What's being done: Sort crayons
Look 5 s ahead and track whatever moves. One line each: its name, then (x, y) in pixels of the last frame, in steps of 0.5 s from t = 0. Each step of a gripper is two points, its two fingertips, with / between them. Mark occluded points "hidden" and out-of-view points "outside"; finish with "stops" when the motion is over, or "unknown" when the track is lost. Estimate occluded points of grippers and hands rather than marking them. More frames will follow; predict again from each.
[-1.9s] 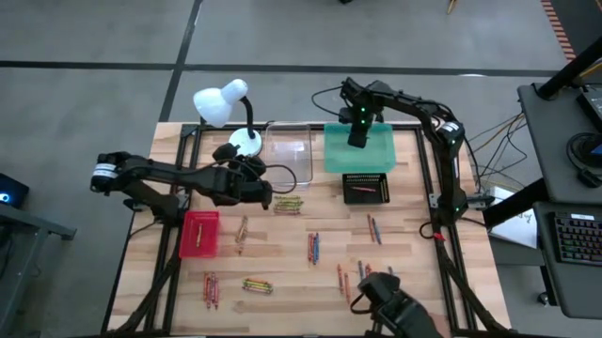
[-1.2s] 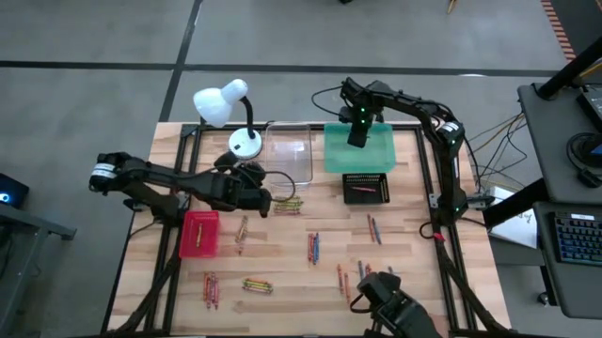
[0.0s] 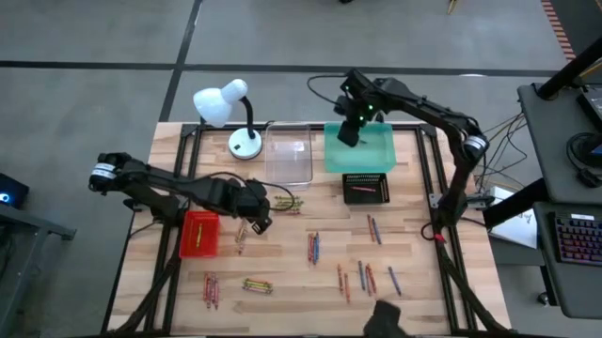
robot's left gripper: (256, 205)/(259, 209) (261, 214)/(263, 218) (271, 216)/(272, 221) (285, 219)/(285, 224) (287, 212)/(287, 217) (288, 212)/(289, 216) (287, 212)/(288, 220) (284, 212)/(285, 219) (285, 217)/(286, 224) (286, 207)/(286, 214) (284, 209)/(284, 216)
robot's right gripper: (341, 133)/(343, 129) (334, 161)/(334, 157) (333, 188)/(333, 184) (333, 204)/(333, 201) (331, 204)/(331, 200) stops

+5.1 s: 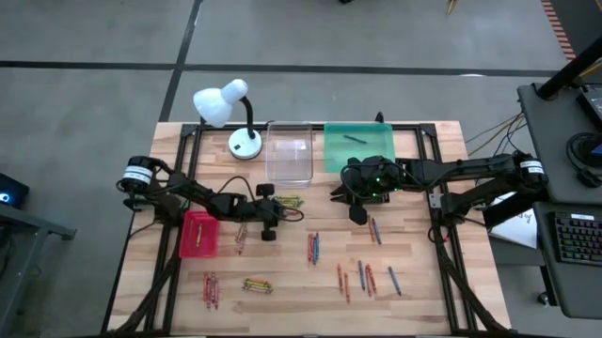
pink crayon: (287, 213) (286, 214) (285, 214) (290, 206) (285, 198) (287, 195) (290, 193) (292, 192) (289, 188) (284, 183) hidden
robot's left gripper: (284, 211)/(284, 217) (284, 215)/(284, 217) (286, 218)/(286, 218) (287, 205)/(287, 205) (283, 196)/(283, 196) (290, 198)/(290, 198) (292, 195)/(292, 195) (291, 192)/(291, 192) (289, 190)/(289, 192) (275, 167)/(280, 179) (265, 151)/(272, 163)
robot's right gripper: (331, 200)/(331, 196) (331, 200)/(331, 196) (331, 203)/(331, 199) (316, 202)/(316, 198) (304, 207)/(304, 202) (302, 204)/(302, 200) (300, 194)/(300, 186) (288, 194)/(289, 186) (284, 189)/(284, 188) (278, 166)/(278, 165) (288, 135)/(288, 135)

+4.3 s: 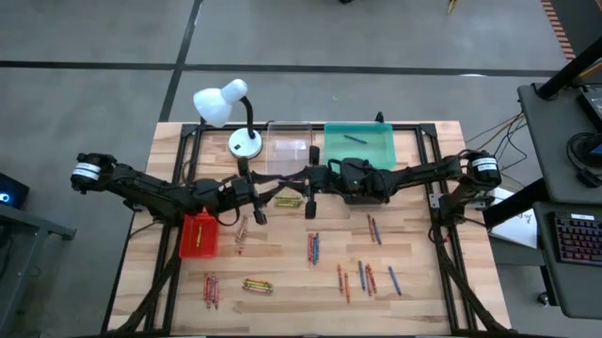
pink crayon: (284, 183) hidden hidden hidden (287, 163) (286, 166) (286, 166) hidden hidden hidden (286, 166)
robot's left gripper: (281, 177)/(284, 185) (269, 156)/(275, 167) (266, 150)/(273, 162) (258, 144)/(267, 154) (257, 144)/(265, 154) (255, 141)/(264, 151) (263, 149)/(270, 160) (283, 146)/(288, 158) (287, 141)/(289, 152) (292, 144)/(293, 154) (291, 151)/(292, 161)
robot's right gripper: (279, 178)/(279, 178) (283, 144)/(283, 144) (288, 138)/(288, 138) (287, 142)/(288, 141) (294, 146)/(297, 139) (328, 146)/(329, 139) (330, 170)/(330, 165) (344, 180)/(344, 176) (339, 181)/(339, 177) stops

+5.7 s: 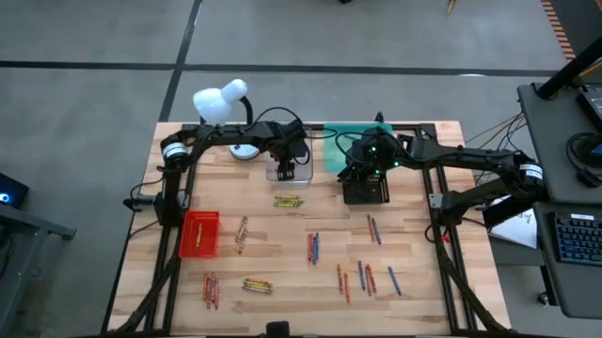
pink crayon: (286, 166) (286, 166) hidden hidden hidden hidden (309, 167) (309, 169) (309, 171) (309, 172) (321, 172)
robot's left gripper: (290, 158)/(290, 167) (290, 157)/(291, 166) (287, 163)/(288, 172) (288, 165)/(289, 170) (291, 160)/(291, 160) (304, 146)/(304, 146) (309, 173)/(309, 173) (308, 176)/(308, 176) (308, 174)/(308, 174) (308, 175)/(308, 175) (306, 167)/(307, 178)
robot's right gripper: (338, 181)/(338, 178) (338, 181)/(338, 178) (337, 180)/(337, 177) (337, 180)/(337, 177) (337, 180)/(337, 177) (330, 183)/(330, 180) (325, 176)/(325, 171) (321, 178)/(320, 167) (304, 178)/(303, 166) (301, 172)/(301, 169) (306, 172)/(306, 172)

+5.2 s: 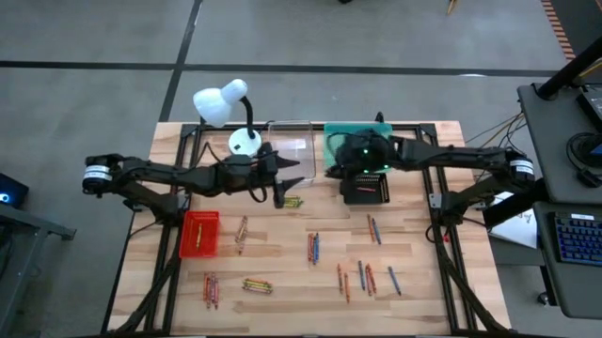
pink crayon: (329, 173) hidden hidden (360, 196) stops
robot's left gripper: (299, 163)/(303, 177) (296, 161)/(301, 175) (289, 169)/(293, 182) (271, 172)/(275, 185) (248, 198)/(255, 208) (244, 222)/(251, 233) (245, 226)/(253, 237) (257, 228)/(263, 240) (261, 233)/(267, 246) (268, 233)/(271, 248) (273, 230)/(276, 245)
robot's right gripper: (328, 175)/(328, 175) (353, 188)/(354, 184) (342, 181)/(343, 175) (332, 156)/(333, 152) (334, 149)/(335, 145) (334, 152)/(335, 149) (337, 173)/(337, 170) (337, 209)/(337, 206) (340, 227)/(339, 224) (340, 231)/(340, 227) (334, 239)/(333, 235)

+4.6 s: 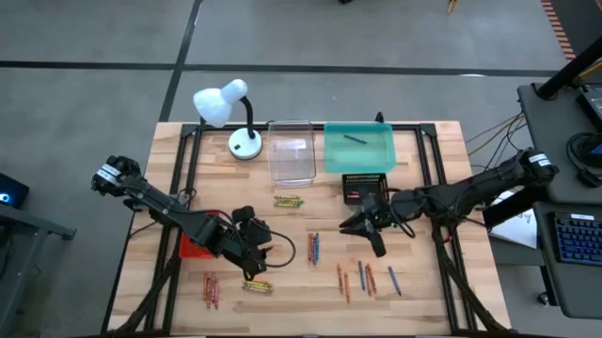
robot's left gripper: (268, 231)/(272, 246) (275, 230)/(276, 245) (280, 226)/(280, 241) (282, 205)/(284, 217) (280, 200)/(282, 212) (282, 198)/(284, 210) (281, 198)/(283, 210) (284, 200)/(286, 211) stops
robot's right gripper: (340, 232)/(339, 228) (333, 239)/(332, 235) (331, 235)/(331, 231) (329, 230)/(328, 226) (326, 225)/(326, 221) (323, 210)/(323, 206) stops

